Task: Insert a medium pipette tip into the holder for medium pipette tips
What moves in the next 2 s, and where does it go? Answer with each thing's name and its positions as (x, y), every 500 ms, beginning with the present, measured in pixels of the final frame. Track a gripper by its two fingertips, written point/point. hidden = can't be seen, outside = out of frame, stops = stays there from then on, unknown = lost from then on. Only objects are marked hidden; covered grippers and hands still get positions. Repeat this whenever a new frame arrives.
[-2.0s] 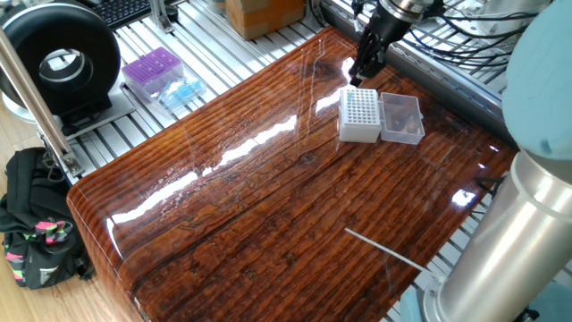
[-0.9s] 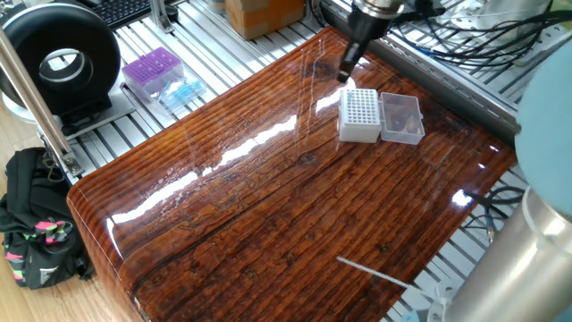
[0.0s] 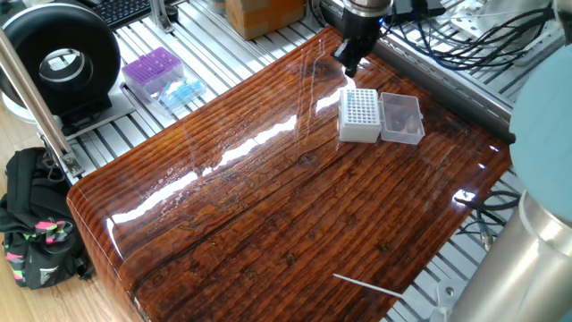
gripper: (349, 77)/(349, 76) (340, 75)/(340, 75) (307, 87)/(307, 87) (284, 104)/(285, 103) (286, 111)/(287, 111)

